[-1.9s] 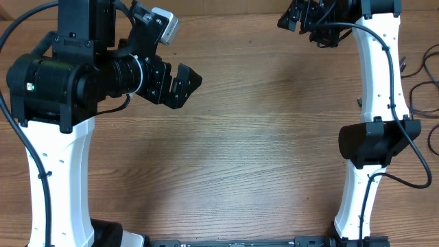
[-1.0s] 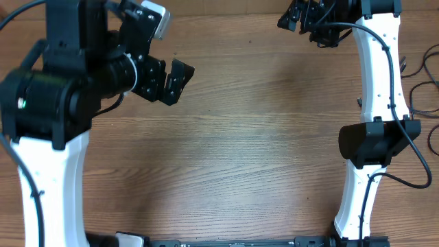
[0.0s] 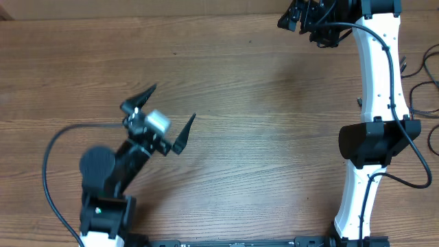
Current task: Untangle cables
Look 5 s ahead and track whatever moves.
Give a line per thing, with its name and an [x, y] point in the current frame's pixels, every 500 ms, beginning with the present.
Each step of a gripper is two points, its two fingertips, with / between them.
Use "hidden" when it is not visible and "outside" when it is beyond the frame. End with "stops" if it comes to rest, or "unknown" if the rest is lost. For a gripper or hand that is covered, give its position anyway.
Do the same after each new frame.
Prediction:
robot's left gripper: [158, 89]/[193, 115] [152, 119]/[188, 143] [149, 132]/[185, 153] [126, 143]/[162, 147] [116, 145]/[153, 145] stops
robot's right gripper: [280, 26]/[309, 37] [280, 26]/[309, 37] [280, 26]/[309, 37] [280, 26]/[309, 37] [280, 26]/[309, 37] [280, 26]/[309, 37] [280, 26]/[309, 37] [280, 26]/[309, 37] [288, 32]/[320, 40] [302, 8]/[339, 16] outside

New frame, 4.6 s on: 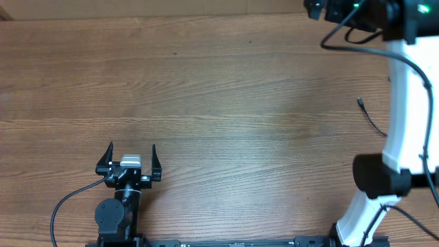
robot's right gripper: [309, 3]/[348, 10] [320, 2]/[363, 8] [304, 61]/[339, 64] [301, 94]/[333, 94] [306, 122]/[339, 119] [306, 133]/[338, 131] [307, 140]/[339, 138] [309, 139]/[343, 136] [309, 139]/[343, 136] [304, 143]/[339, 134] [298, 147]/[333, 133]

